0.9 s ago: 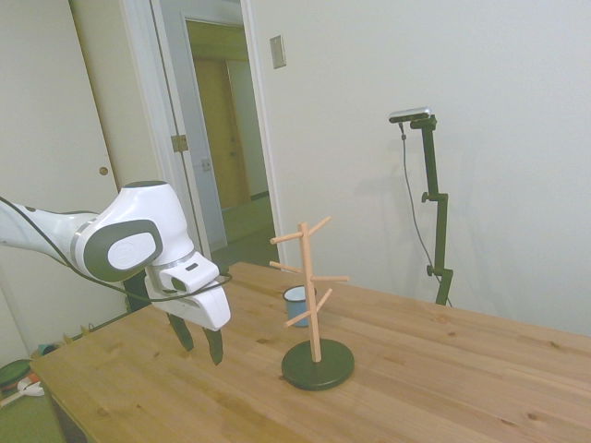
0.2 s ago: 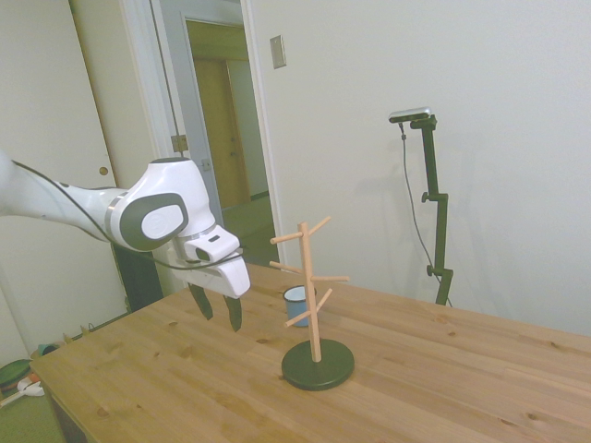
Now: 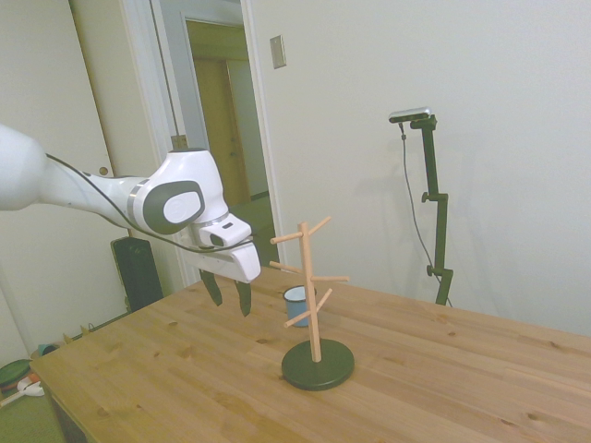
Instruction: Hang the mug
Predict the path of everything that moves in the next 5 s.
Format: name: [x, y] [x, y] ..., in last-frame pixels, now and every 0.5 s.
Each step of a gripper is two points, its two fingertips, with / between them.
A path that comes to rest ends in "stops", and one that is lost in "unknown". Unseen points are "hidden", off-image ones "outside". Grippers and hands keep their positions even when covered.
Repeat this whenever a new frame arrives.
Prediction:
gripper: [246, 311]/[221, 302] [258, 294]/[235, 287] [270, 283]/[247, 276] [290, 274]/[267, 269] [301, 280]/[278, 274] [303, 292]/[280, 286] [299, 294]/[277, 290] [299, 301]/[276, 296] [299, 299]/[280, 295] [293, 298]/[283, 296] [289, 298]/[289, 298]

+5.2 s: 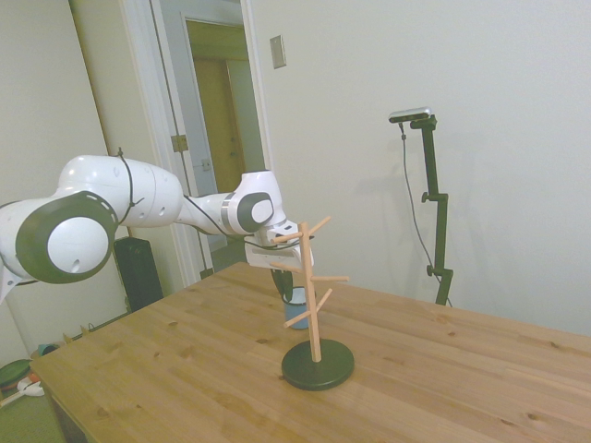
blue enamel mug: [298, 307] [259, 298] [237, 289] [233, 281] [237, 279] [242, 276] [250, 276] [258, 278] [258, 278] [264, 279] [266, 281]
gripper: [287, 296]/[287, 296] [244, 287]/[243, 287] [217, 274]/[216, 274] [220, 273]/[219, 273] [222, 268]/[221, 268] [228, 263]/[227, 263] [238, 263]/[238, 263] [244, 264]/[243, 264] [243, 262]/[242, 262] [251, 264]/[251, 264] [251, 267]/[250, 267]

